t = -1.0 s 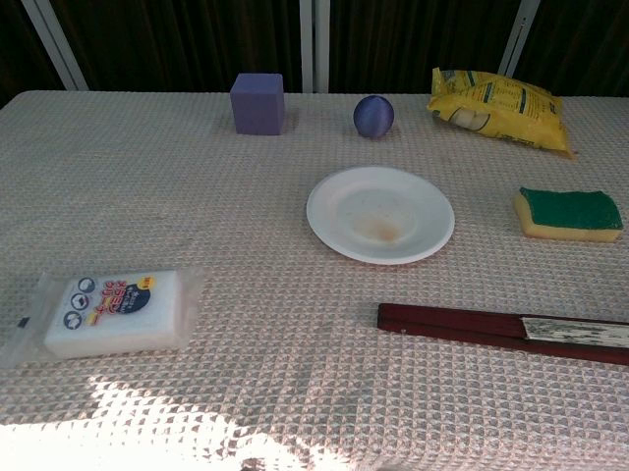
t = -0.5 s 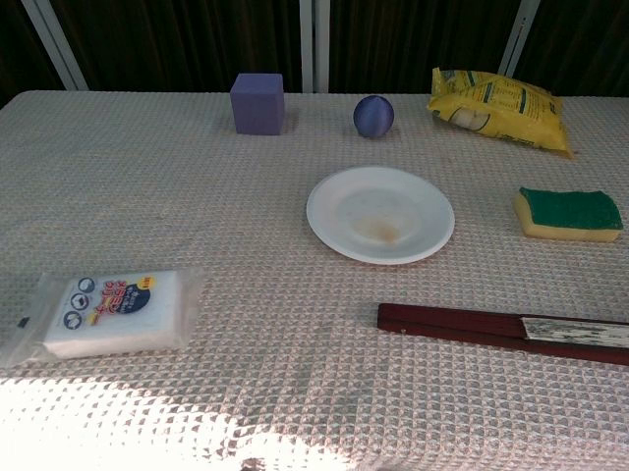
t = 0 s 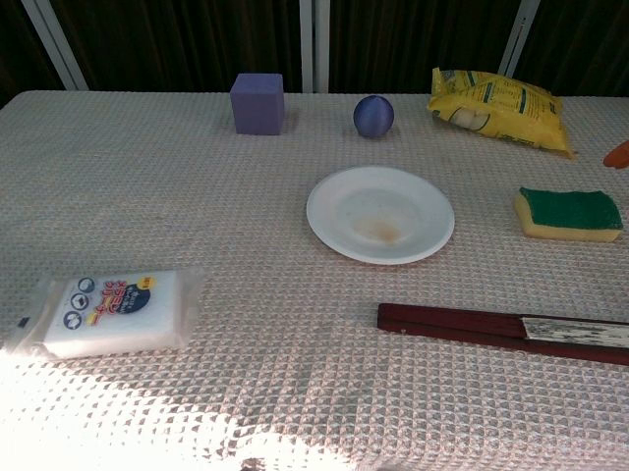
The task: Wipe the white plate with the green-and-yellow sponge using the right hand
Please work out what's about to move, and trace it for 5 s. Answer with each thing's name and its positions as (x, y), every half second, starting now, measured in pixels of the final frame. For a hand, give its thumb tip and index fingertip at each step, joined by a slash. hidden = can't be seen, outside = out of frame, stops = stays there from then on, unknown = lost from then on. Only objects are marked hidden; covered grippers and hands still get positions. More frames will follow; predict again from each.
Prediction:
green-and-yellow sponge: (568, 214) (568, 214) (567, 214) (557, 200) (503, 167) (425, 198) (425, 195) (420, 207) (408, 214) (394, 201) (423, 199)
right robot hand: (627, 226)/(605, 163) (601, 238)/(563, 174) (593, 238)/(561, 183) (581, 218)/(550, 179) (531, 178)/(493, 146) (454, 199)/(414, 179) (452, 194)/(412, 179) (445, 205)/(405, 194) (434, 211)/(392, 202) (420, 195)/(379, 185) (447, 193)/(407, 184)

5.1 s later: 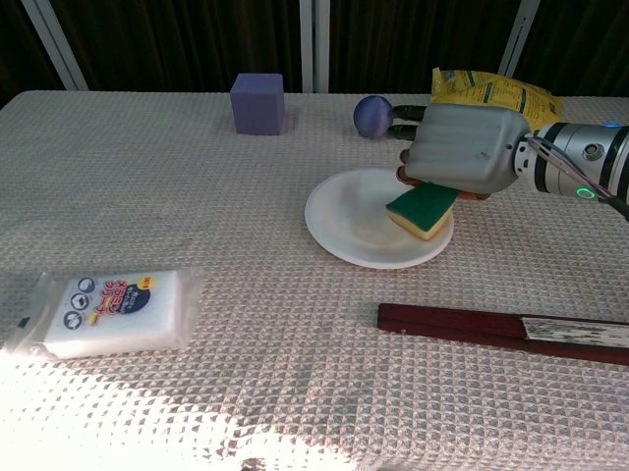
green-and-yellow sponge: (431, 199) (412, 201) (397, 200) (403, 194) (413, 195) (436, 190) (457, 180) (421, 198) (414, 203) (409, 207) (410, 198)
white plate: (379, 218) (379, 218) (379, 218) (395, 212) (416, 203) (420, 200) (419, 201) (410, 206) (398, 213) (395, 215) (385, 221)
right robot hand: (455, 193)/(415, 184) (436, 193)/(396, 185) (422, 189)/(382, 182) (428, 183)/(388, 175) (437, 184)/(397, 177) (461, 180)/(421, 172) (480, 172)/(441, 164) (445, 187)/(404, 181) (438, 191)/(397, 185) (432, 195)/(391, 190) (434, 192)/(393, 181)

